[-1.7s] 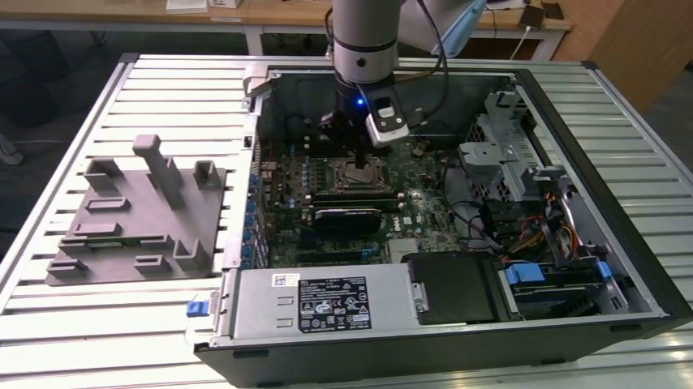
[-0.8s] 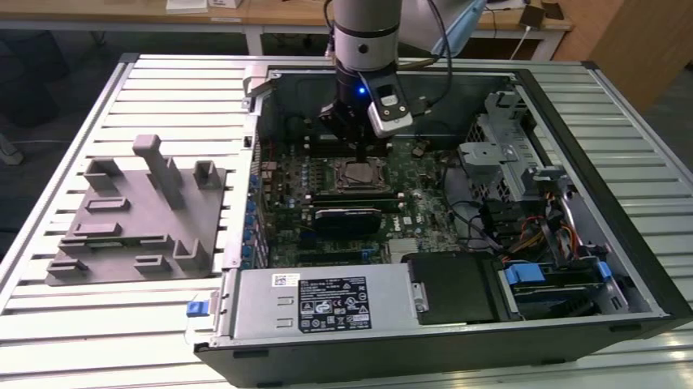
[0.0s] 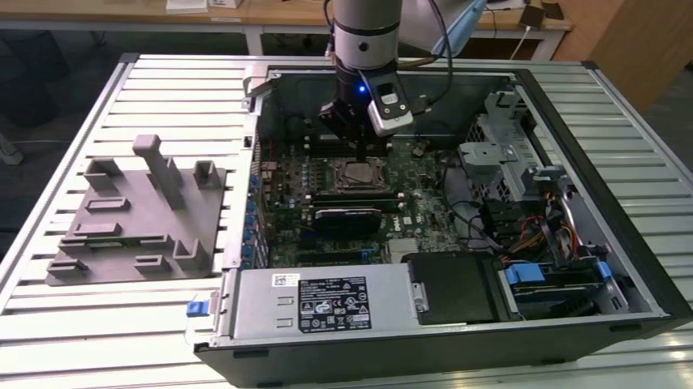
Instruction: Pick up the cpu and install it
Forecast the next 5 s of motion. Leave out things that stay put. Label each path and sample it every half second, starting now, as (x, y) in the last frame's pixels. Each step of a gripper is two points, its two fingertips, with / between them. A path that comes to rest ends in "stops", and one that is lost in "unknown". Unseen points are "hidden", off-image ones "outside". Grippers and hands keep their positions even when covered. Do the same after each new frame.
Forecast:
gripper: (362, 161)/(362, 161) (362, 161)/(362, 161) (362, 159)/(362, 159) (362, 159)/(362, 159) (362, 161)/(362, 161) (362, 165)/(362, 165) (363, 170)/(363, 170) (364, 174)/(363, 174) (364, 179)/(364, 179) stops

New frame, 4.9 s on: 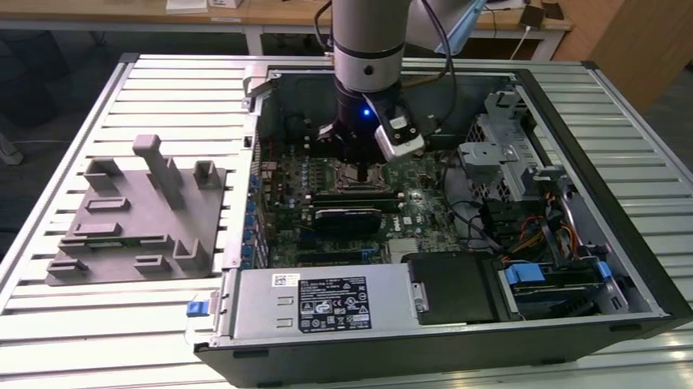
gripper: (363, 181)/(362, 181) (359, 183)/(359, 183) (354, 184)/(354, 184) (352, 185)/(351, 185) (350, 187)/(350, 187) (350, 188)/(349, 188) (349, 188)/(349, 188) (347, 190)/(347, 190) stops

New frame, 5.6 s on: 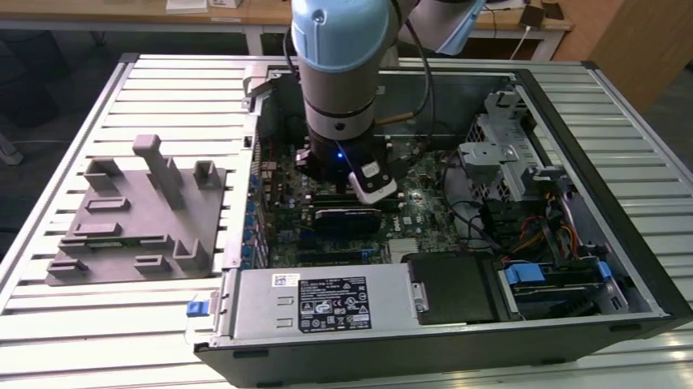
gripper: (342, 193)/(342, 193) (341, 193)/(341, 193) (341, 192)/(340, 192) (340, 191)/(340, 191) (339, 190)/(339, 190) (339, 190)/(338, 190) (339, 189)/(338, 189) (339, 187)/(339, 187) (339, 183)/(339, 183) (339, 178)/(339, 178) (340, 173)/(339, 173)

